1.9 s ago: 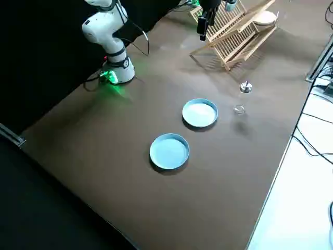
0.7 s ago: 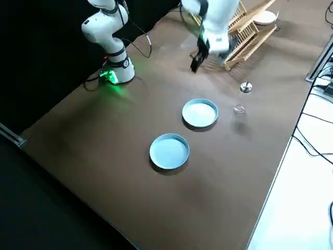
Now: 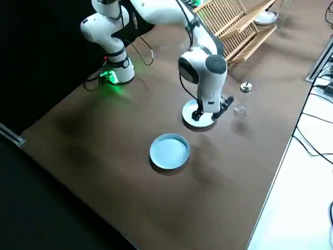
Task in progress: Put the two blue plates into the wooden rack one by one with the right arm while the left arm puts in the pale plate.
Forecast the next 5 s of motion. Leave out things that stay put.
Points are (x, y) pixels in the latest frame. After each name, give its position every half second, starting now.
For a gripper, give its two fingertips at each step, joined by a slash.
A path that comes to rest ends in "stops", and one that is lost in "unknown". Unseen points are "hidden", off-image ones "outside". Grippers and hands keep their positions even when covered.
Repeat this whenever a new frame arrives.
light blue plate: (200, 113) (200, 113) (200, 113) (193, 94) (185, 72) (178, 54) hidden hidden hidden hidden hidden
left gripper: (196, 120)/(202, 108) (196, 123)/(200, 114) (195, 126)/(197, 120) (190, 107)/(192, 102) (183, 84)/(185, 80) (180, 61)/(182, 59) (190, 40)/(191, 38) (199, 18)/(201, 17) (204, 17)/(205, 15) (207, 20)/(209, 18) (209, 23)/(212, 20)

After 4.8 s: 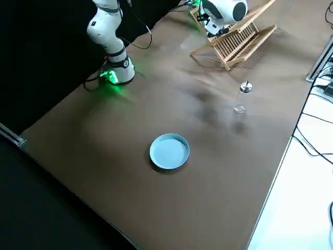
light blue plate: (170, 151) (170, 151) (170, 151) (170, 151) (170, 151) (170, 151) (170, 151) (170, 151) (170, 146) (171, 132) (172, 119)
left gripper: (210, 22)/(211, 20) (209, 24)/(214, 20) (201, 30)/(210, 23) (191, 40)/(203, 31) (180, 82)/(191, 73) (170, 120)/(179, 109) (165, 137)/(173, 128) (161, 155)/(166, 147) (159, 160)/(163, 153) (162, 146)/(165, 140) (165, 132)/(167, 128)

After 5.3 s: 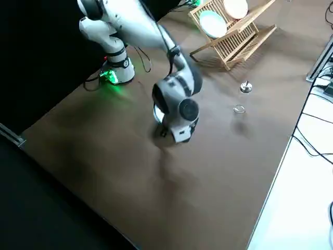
light blue plate: (172, 111) (174, 74) (182, 42) (198, 18) (209, 9) (215, 16) (218, 24) stops
left gripper: (166, 124)/(169, 121) (170, 87)/(172, 84) (178, 54)/(180, 52) (193, 28)/(195, 26) (204, 19)/(206, 17) (208, 24)/(212, 21) (207, 29)/(216, 24) (206, 38)/(216, 31) (206, 47)/(217, 38) (212, 44)/(223, 33) (217, 38)/(228, 26)

